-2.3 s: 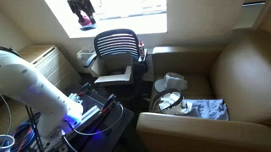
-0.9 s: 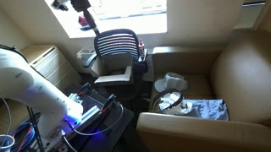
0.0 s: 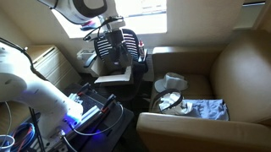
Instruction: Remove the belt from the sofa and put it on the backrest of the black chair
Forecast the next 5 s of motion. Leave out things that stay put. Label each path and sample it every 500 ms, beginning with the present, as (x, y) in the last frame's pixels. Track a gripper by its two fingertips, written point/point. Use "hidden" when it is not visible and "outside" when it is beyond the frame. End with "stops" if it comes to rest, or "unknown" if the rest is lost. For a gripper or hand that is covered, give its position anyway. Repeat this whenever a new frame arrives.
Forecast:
dark leather belt: (168, 101) (168, 101) (168, 101) (168, 101) (168, 101) (168, 101) (168, 101) (168, 101) (168, 102) (170, 97) (172, 91)
black two-finger gripper: (118, 68)/(128, 63) (133, 73)/(145, 64) (139, 76)/(154, 66) (149, 84)/(164, 80) (154, 85)/(168, 82) (162, 88)/(176, 85) (165, 96)/(181, 95) (168, 103)/(184, 104) (172, 105)/(181, 105) (179, 95)/(185, 95) (187, 82)/(191, 82)

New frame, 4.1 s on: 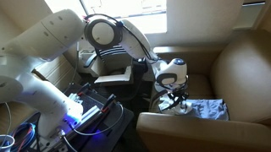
dark leather belt: (168, 102) (170, 96) (173, 89) (177, 79) (178, 73) (172, 69) (173, 44) (168, 31) (157, 31) (146, 32) (129, 19)
black two-finger gripper: (174, 105)/(180, 105) (181, 91)/(186, 92) (189, 78)/(192, 78) (197, 59)/(199, 60) (194, 46)/(196, 47) (186, 54)/(188, 54) outside outside outside outside outside

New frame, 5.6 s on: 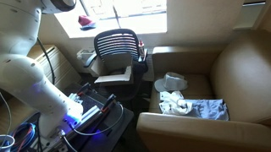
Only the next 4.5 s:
dark leather belt: (116, 16) (118, 15) (119, 15) (116, 16) (114, 16) (111, 15) (108, 14) (112, 19) (115, 25) (118, 30)

